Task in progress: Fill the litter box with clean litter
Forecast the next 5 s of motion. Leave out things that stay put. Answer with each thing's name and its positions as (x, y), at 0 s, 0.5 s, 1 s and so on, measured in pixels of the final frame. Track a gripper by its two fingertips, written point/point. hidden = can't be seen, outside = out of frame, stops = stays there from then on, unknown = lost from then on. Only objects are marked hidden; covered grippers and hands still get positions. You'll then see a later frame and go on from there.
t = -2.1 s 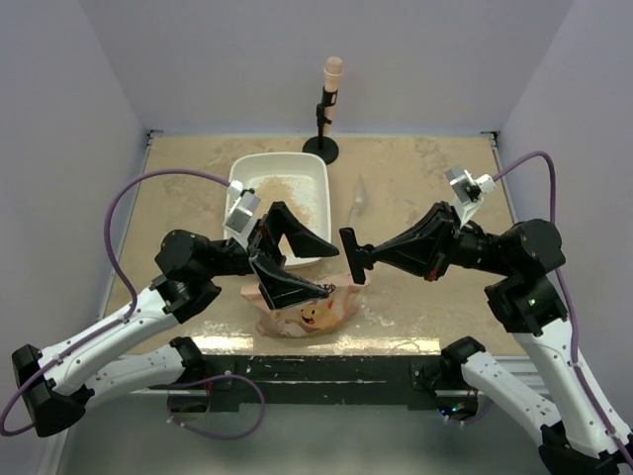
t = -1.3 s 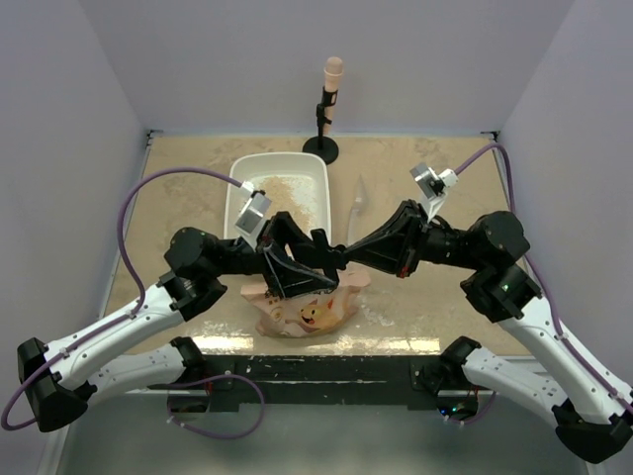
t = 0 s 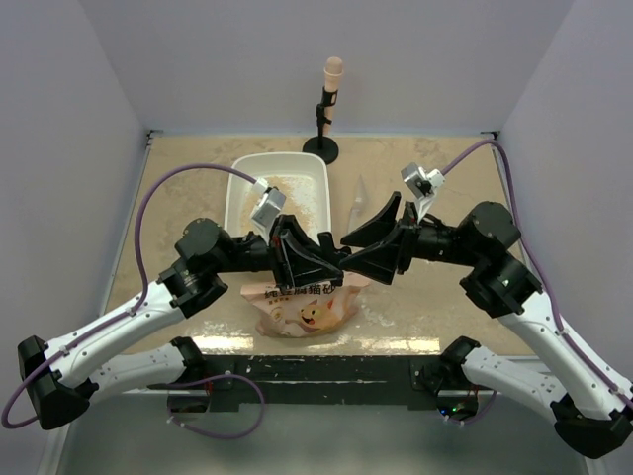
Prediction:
black bag clip: (332, 258) (334, 261) (338, 267) (338, 269) (337, 271) (336, 269) (336, 268) (338, 261) (345, 259) (352, 266) (357, 265)
robot's left gripper: (344, 267)/(343, 272) (345, 263)/(345, 270) (344, 264)/(344, 270) (347, 265)/(347, 271) (346, 267)/(346, 273) (346, 266)/(346, 272) (344, 262)/(344, 280) (308, 258)/(318, 288) (310, 273)/(324, 301) (302, 275)/(316, 303) (291, 285)/(301, 304)
robot's right gripper: (341, 262)/(342, 240) (340, 259)/(341, 241) (341, 262)/(343, 244) (343, 261)/(344, 250) (343, 265)/(344, 251) (343, 265)/(344, 252) (343, 258)/(343, 257) (348, 244)/(348, 243) (355, 250)/(356, 249) (358, 254)/(359, 253) (362, 254)/(362, 253)

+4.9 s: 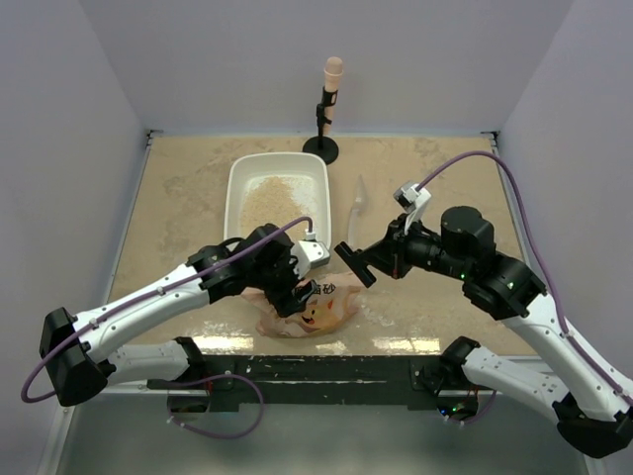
black bag clip: (356, 264) (358, 267) (356, 267) (352, 273) (333, 284) (325, 282) (319, 290) (319, 294) (320, 298) (321, 301) (323, 306)
robot's left gripper: (291, 283)/(303, 308) (294, 294)/(294, 294) (297, 293)/(297, 293) (296, 286)/(296, 286) (290, 294)/(290, 294) (293, 294)/(293, 294) (293, 294)/(293, 294) (293, 293)/(293, 293) (292, 295)/(292, 295) stops
robot's right gripper: (361, 253)/(362, 252) (361, 257)/(361, 256) (364, 254)/(365, 254) (358, 264)/(358, 263) (339, 275)/(340, 275) (330, 275)/(330, 274) (323, 280)/(323, 279) (326, 279)/(326, 278) (327, 291)/(327, 290) (324, 294)/(324, 293) (326, 298)/(326, 297)

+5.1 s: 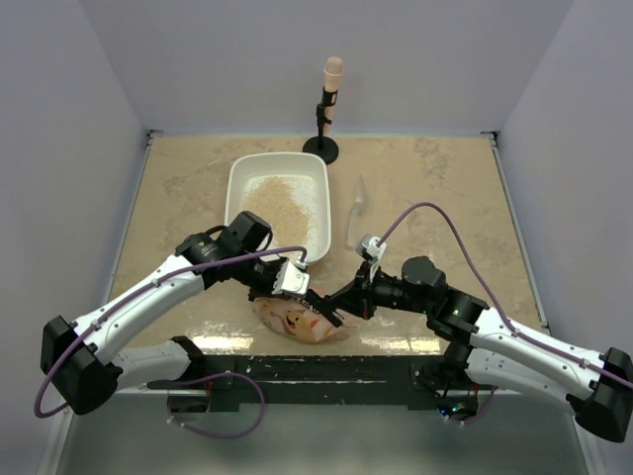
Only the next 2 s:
robot's left gripper: (289, 297)/(289, 297) (287, 299)/(287, 299) (285, 298)/(285, 298) (287, 296)/(287, 296) (299, 263)/(299, 280)
robot's right gripper: (329, 301)/(329, 300) (326, 311)/(327, 311) (320, 314)/(321, 314) (331, 318)/(348, 300) (320, 257)/(353, 244)

